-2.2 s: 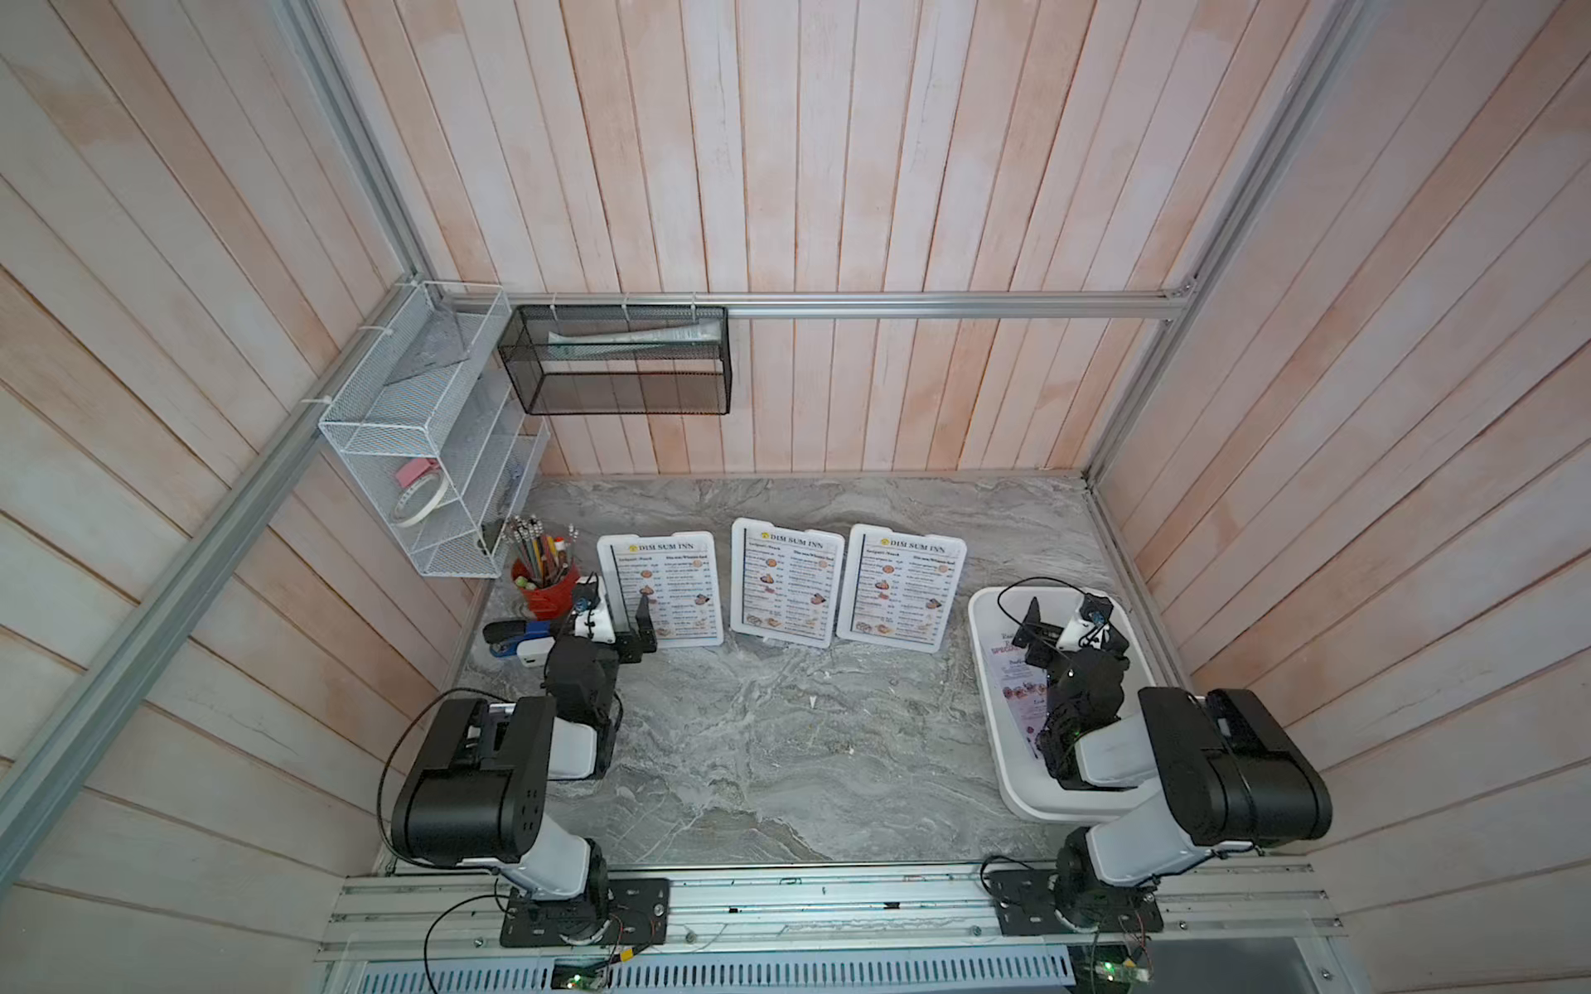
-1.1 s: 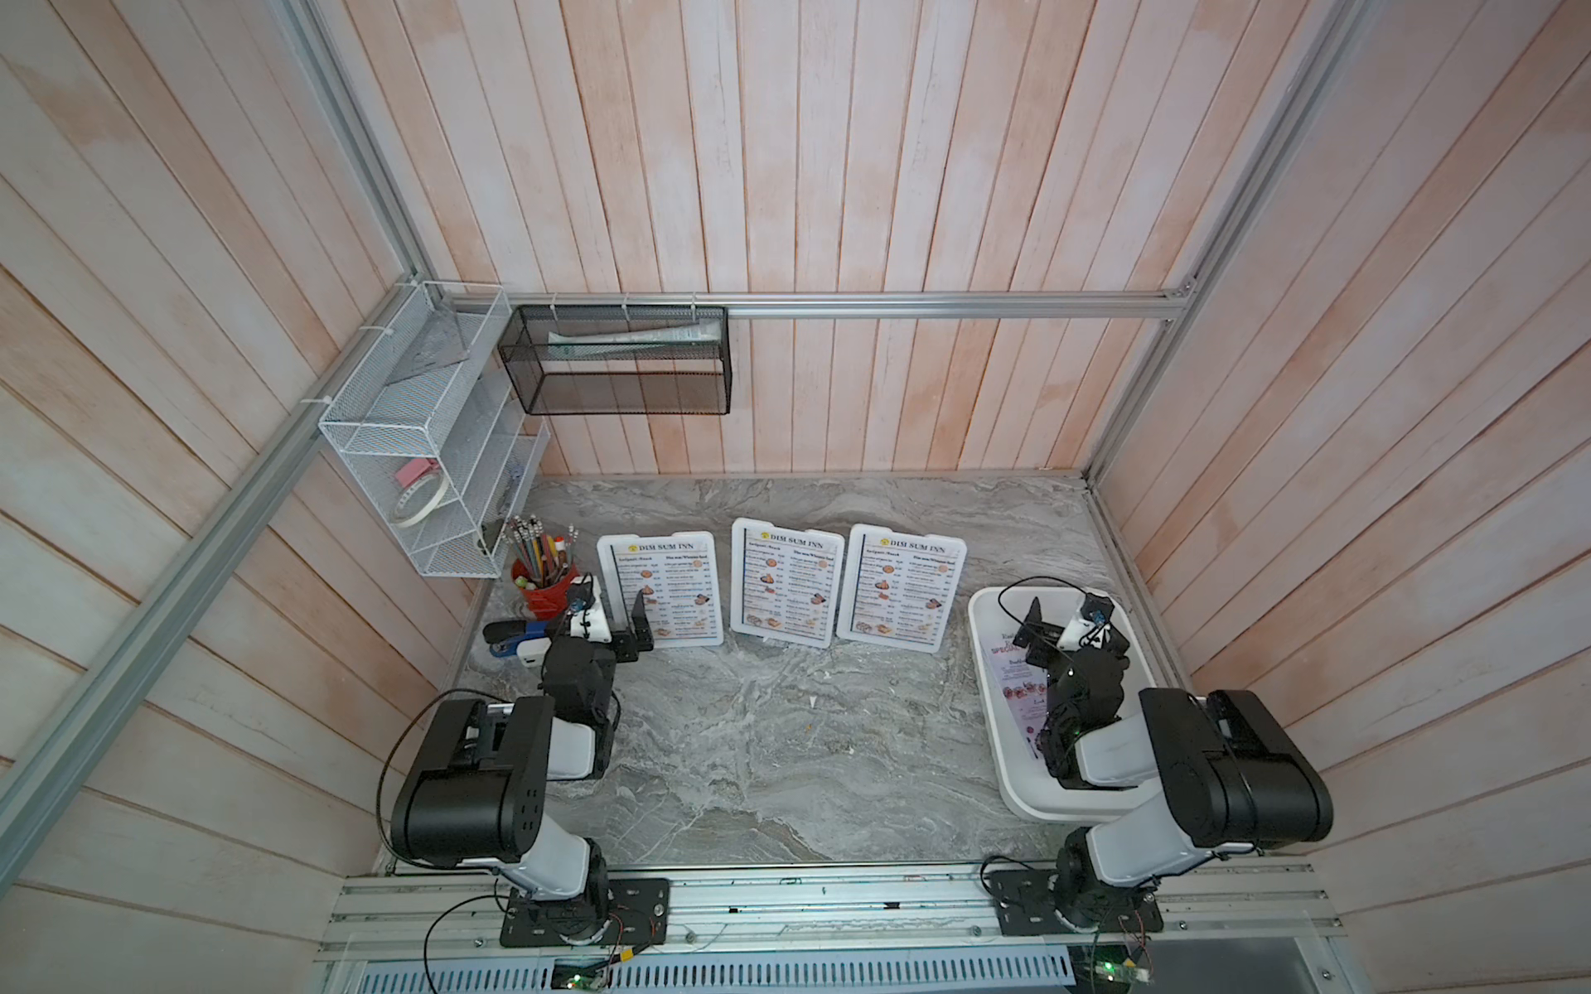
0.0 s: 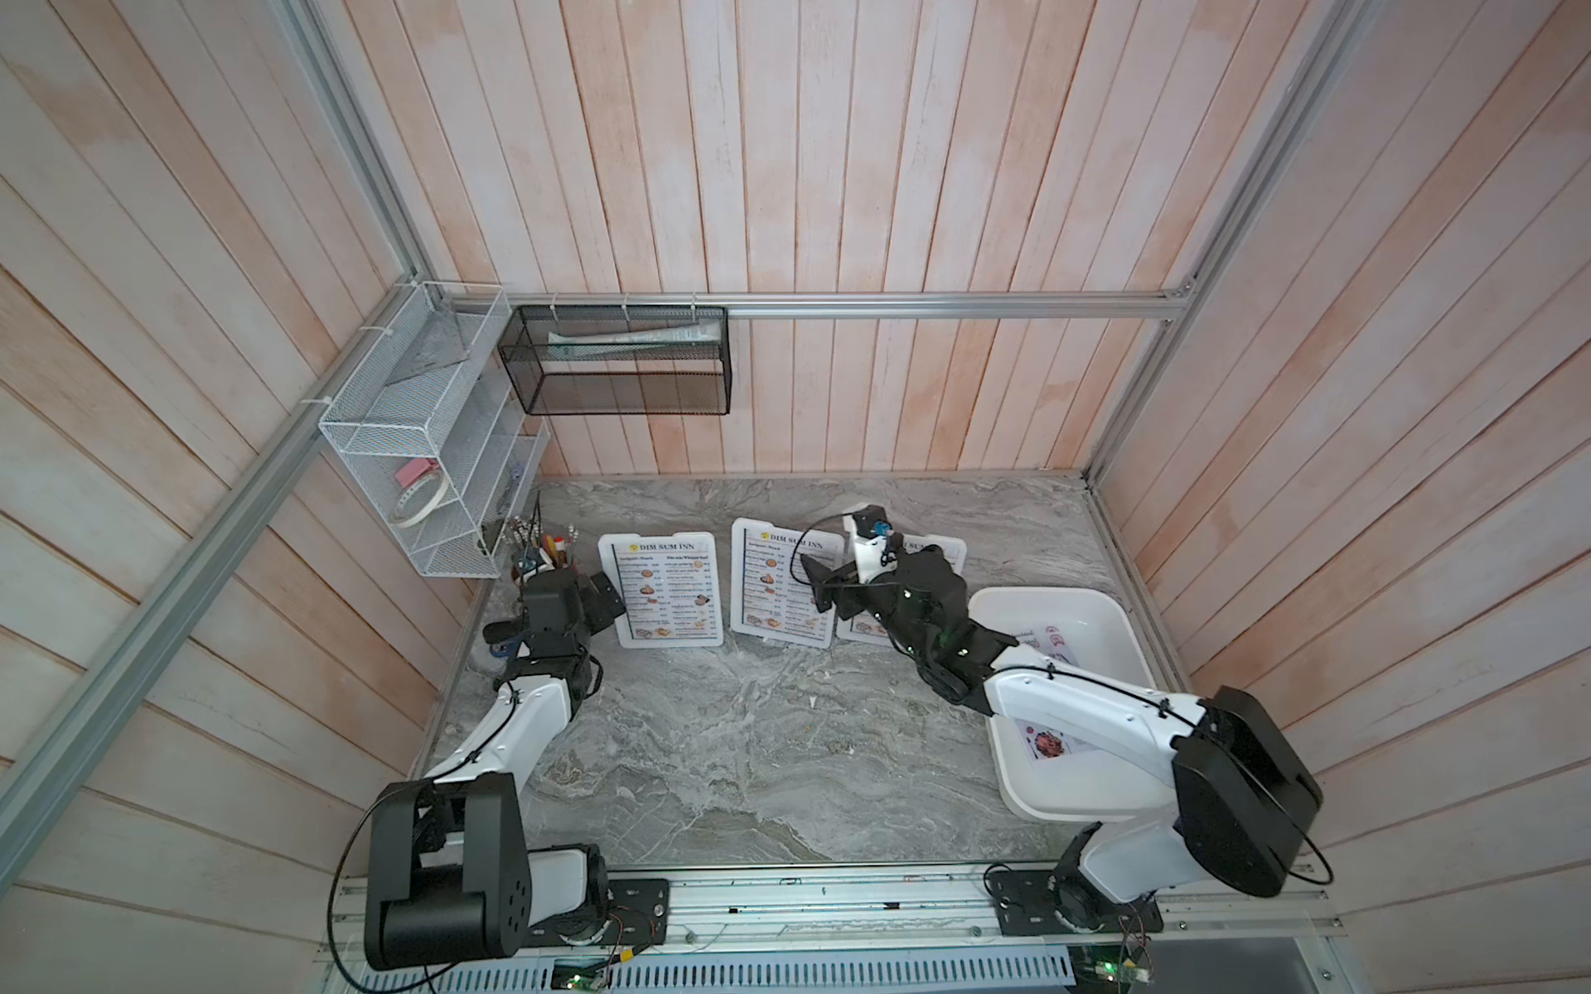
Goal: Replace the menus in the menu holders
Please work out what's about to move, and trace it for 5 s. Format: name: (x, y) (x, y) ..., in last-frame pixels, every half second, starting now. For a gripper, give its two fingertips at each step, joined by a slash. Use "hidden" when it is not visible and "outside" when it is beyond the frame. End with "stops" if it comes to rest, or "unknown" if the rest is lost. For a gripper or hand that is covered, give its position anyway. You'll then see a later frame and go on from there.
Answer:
white menu holder: (661, 589) (669, 588) (676, 586) (676, 586) (668, 590) (656, 599) (647, 614) (678, 632) (702, 640) stops
white dim sum menu sheet: (661, 589) (669, 588) (676, 586) (676, 586) (668, 590) (654, 597) (645, 614) (677, 632) (702, 640) stops
robot's left gripper: (545, 610)/(600, 580) (559, 585)/(612, 558) (550, 592)/(602, 560) (544, 618)/(596, 580) (545, 630)/(598, 593) (545, 632)/(598, 595) (542, 634)/(598, 599) (574, 629)/(631, 602) (628, 651)/(683, 630) (616, 638)/(671, 617) (605, 610)/(662, 591)
robot's right gripper: (805, 556)/(855, 531) (715, 585)/(757, 555) (705, 580)/(742, 556) (701, 578)/(723, 564) (683, 579)/(697, 570) (670, 570)/(674, 567) (668, 576)/(671, 574) (697, 607)/(701, 605) (718, 626)/(732, 619) (707, 616)/(732, 600) (696, 568)/(712, 560)

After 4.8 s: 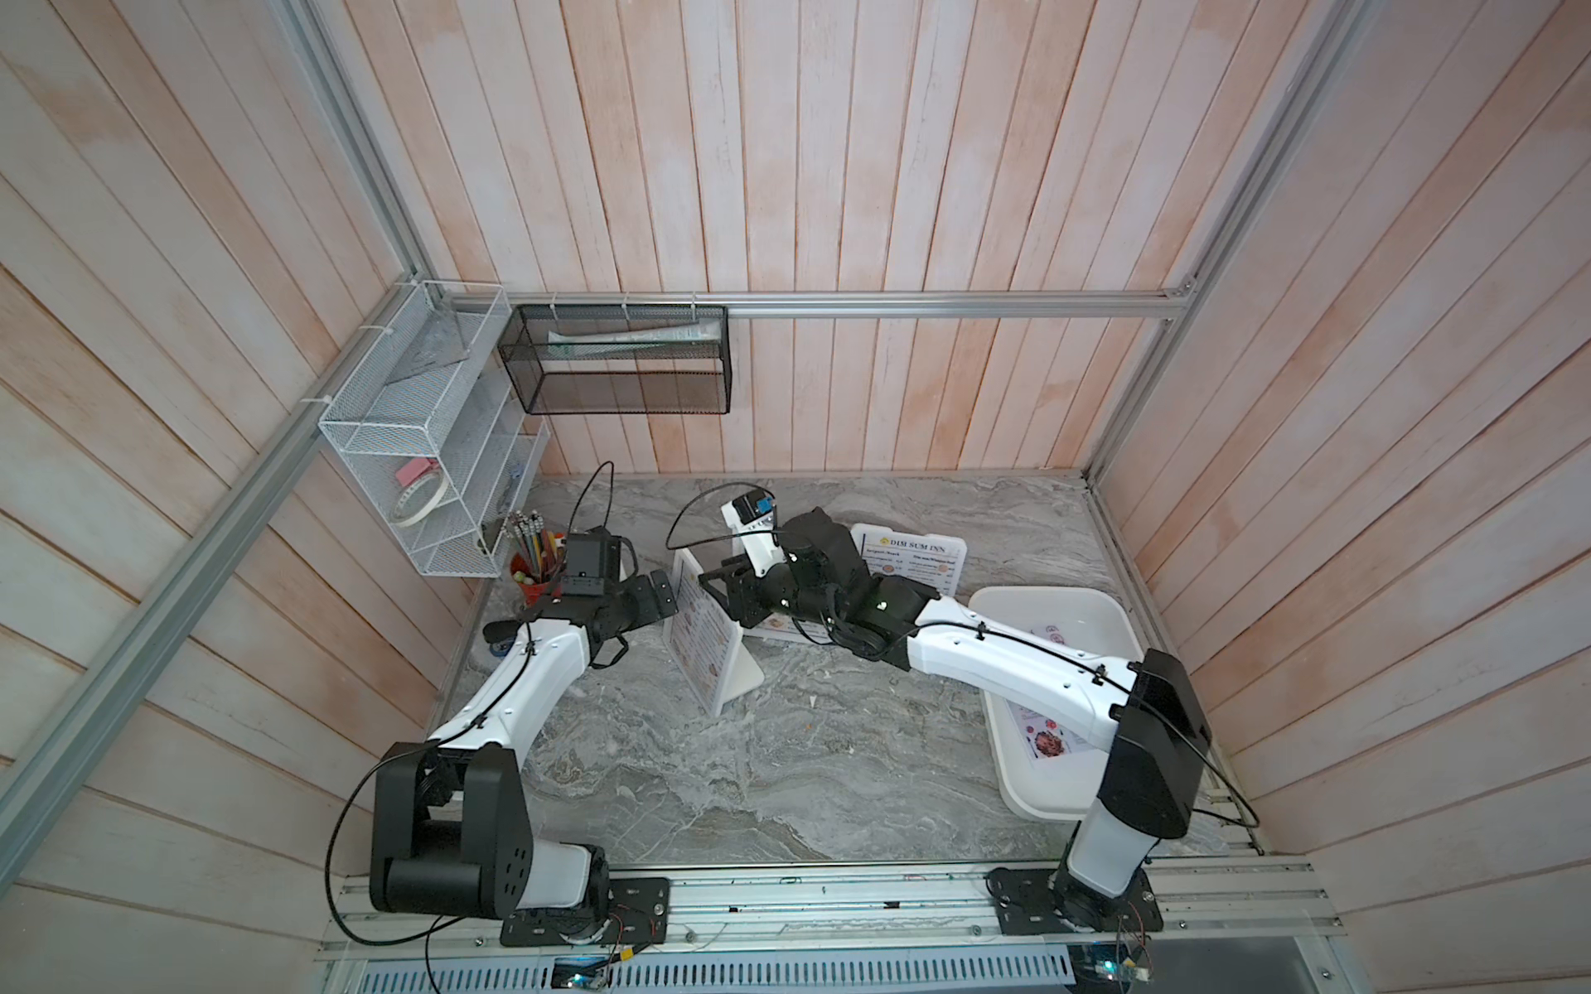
robot's left gripper: (616, 613)/(670, 594) (586, 623)/(646, 602) (580, 635)/(638, 609) (577, 630)/(636, 604) (579, 621)/(637, 595) (585, 621)/(643, 595) (585, 622)/(643, 596) (586, 623)/(644, 597) (599, 630)/(657, 606) stops

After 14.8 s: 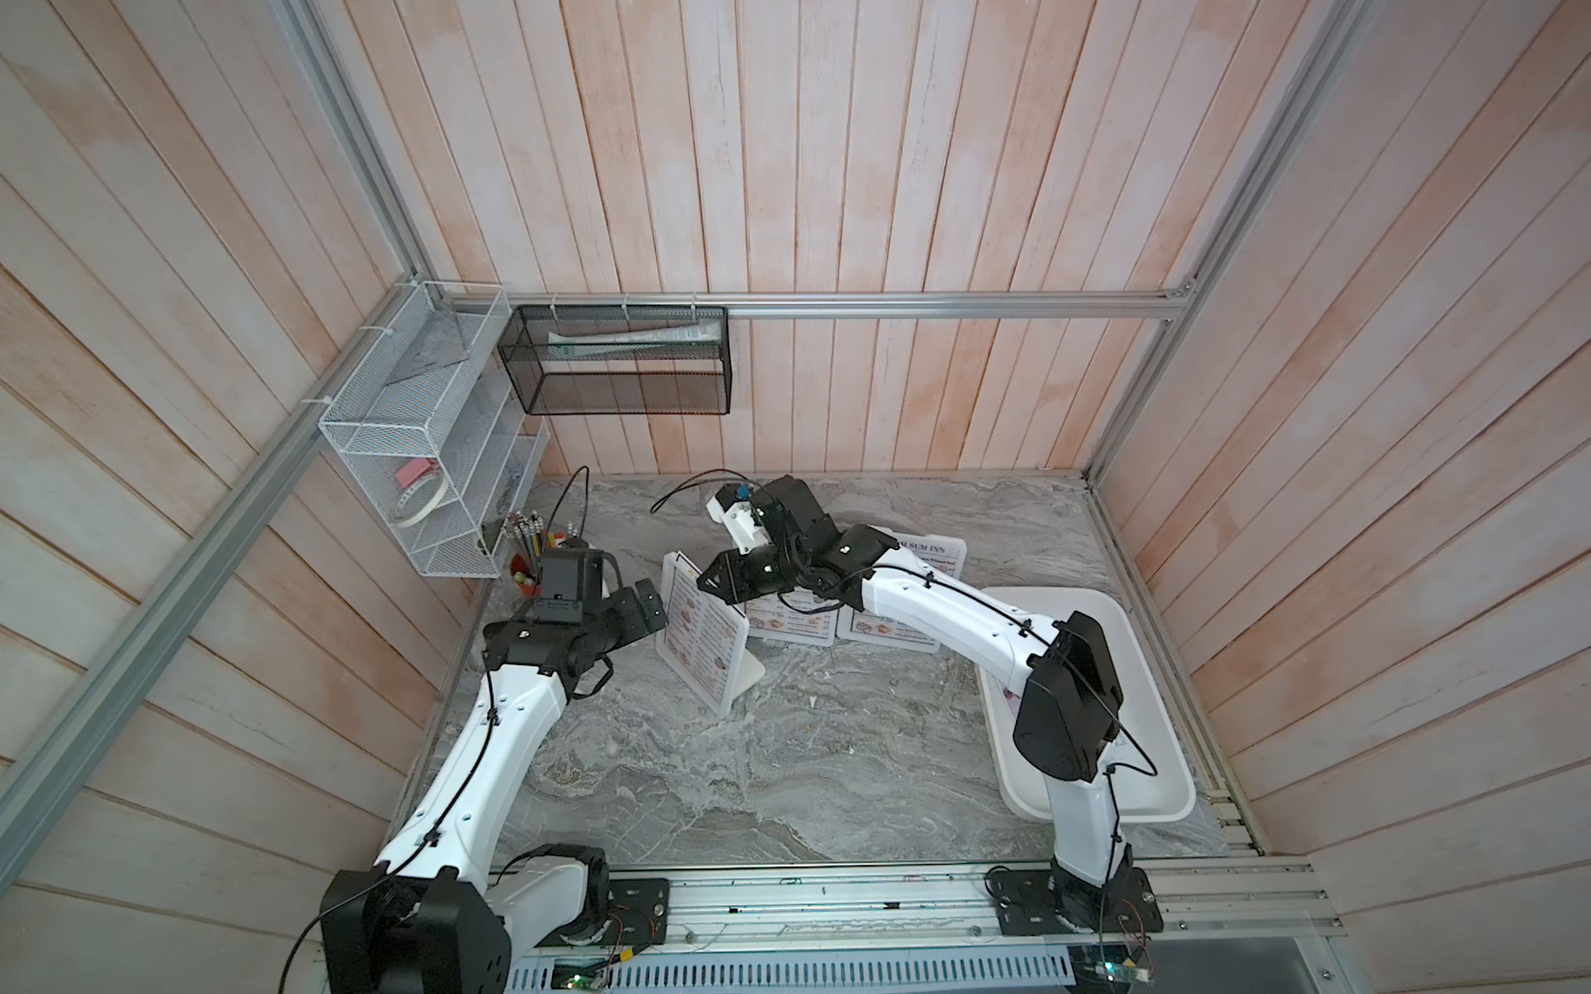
white dim sum menu sheet: (704, 634) (704, 632) (703, 627) (713, 616) (776, 639) (838, 661) (836, 736) (825, 743) stops
robot's left gripper: (601, 627)/(659, 602) (601, 627)/(660, 602) (601, 627)/(660, 602) (601, 624)/(660, 599) (596, 615)/(656, 590) (597, 596)/(657, 573) (601, 597)/(660, 575) (605, 601)/(664, 579) (734, 621)/(798, 628) (908, 673)/(971, 696) (950, 680)/(1011, 701)
robot's right gripper: (698, 584)/(703, 583) (698, 580)/(700, 580) (699, 579)/(699, 579) (692, 552)/(692, 552) (775, 448)/(775, 448) (841, 631)/(841, 631) (844, 680)/(844, 680) (821, 668)/(834, 651) (985, 617)/(1022, 628) (1062, 649)/(1097, 677) (1029, 661)/(1059, 685)

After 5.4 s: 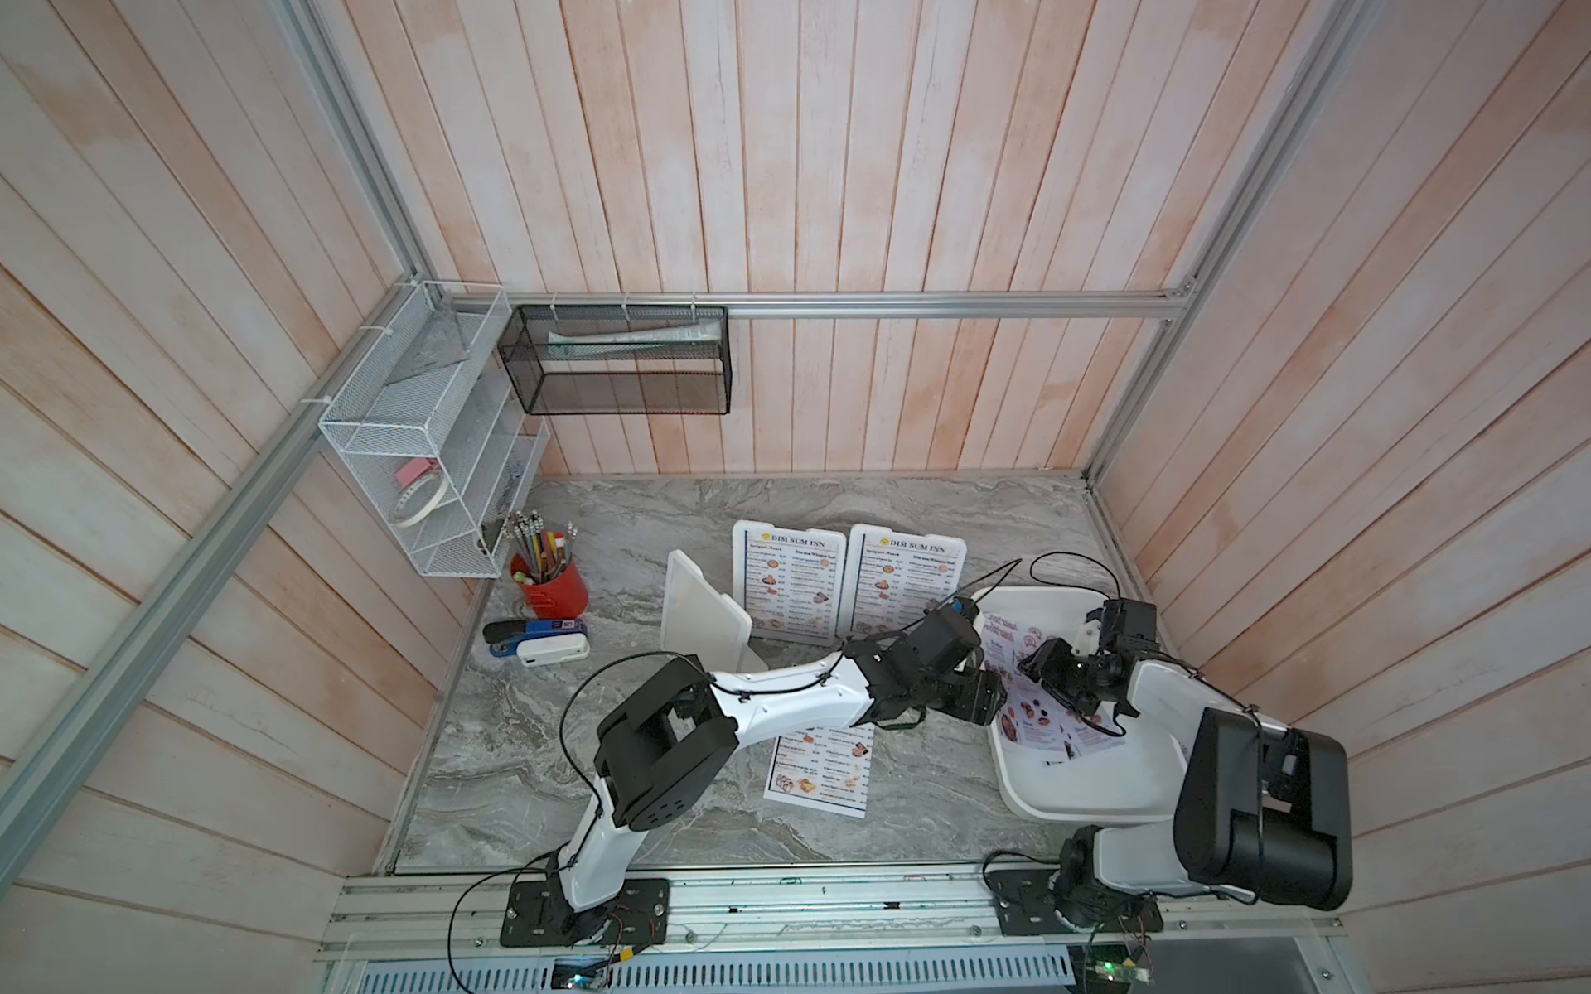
robot's left gripper: (960, 683)/(1005, 698) (973, 676)/(1006, 685) (972, 677)/(1004, 686) (978, 682)/(1000, 688) (966, 672)/(985, 676) (969, 684)/(1006, 693) (973, 712)/(1000, 717) (981, 732)/(1000, 735) (991, 734)/(993, 735) (992, 710)/(992, 710) (974, 649)/(974, 649)
robot's right gripper: (1021, 667)/(1042, 686) (1011, 667)/(1031, 686) (1063, 668)/(1094, 696) (1033, 666)/(1052, 685) (1018, 672)/(1034, 689) (1018, 672)/(1034, 690) (1019, 673)/(1034, 690) (1018, 675)/(1033, 692) (1018, 675)/(1034, 692) (1037, 627)/(1060, 650) (1033, 607)/(1054, 631)

